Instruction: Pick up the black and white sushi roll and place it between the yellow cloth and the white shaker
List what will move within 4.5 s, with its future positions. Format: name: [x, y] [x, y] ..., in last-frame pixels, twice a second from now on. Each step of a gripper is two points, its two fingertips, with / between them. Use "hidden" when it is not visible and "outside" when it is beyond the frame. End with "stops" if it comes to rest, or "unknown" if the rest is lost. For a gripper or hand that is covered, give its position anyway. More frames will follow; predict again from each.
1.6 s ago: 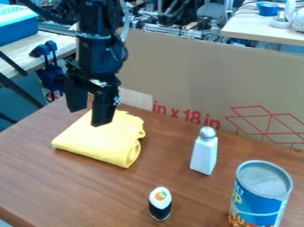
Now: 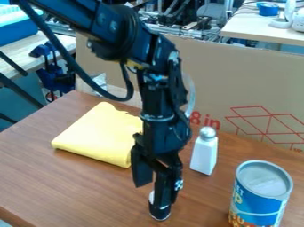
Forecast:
black and white sushi roll: [160, 204] [160, 204] [160, 204] [160, 201] [162, 181] [168, 154] [170, 144] [162, 146] [159, 150] [161, 153]
black robot gripper: [144, 184]/[163, 207] [145, 188]/[165, 212] [144, 195]/[165, 220] [147, 198]/[164, 217] [151, 181]/[165, 195] [157, 155]/[171, 167] [159, 145]/[173, 156] [151, 147]/[166, 157] [147, 150]/[162, 160] [149, 142]/[170, 155]

